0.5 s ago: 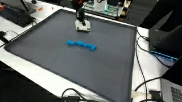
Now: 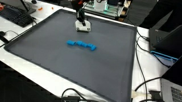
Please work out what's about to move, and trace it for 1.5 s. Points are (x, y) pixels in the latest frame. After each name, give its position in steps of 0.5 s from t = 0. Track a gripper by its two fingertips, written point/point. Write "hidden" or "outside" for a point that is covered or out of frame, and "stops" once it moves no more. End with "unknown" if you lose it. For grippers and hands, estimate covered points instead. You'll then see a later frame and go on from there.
gripper: (85, 25)/(85, 26) (83, 22)/(82, 25) (79, 11)/(79, 16) outside/(82, 4)

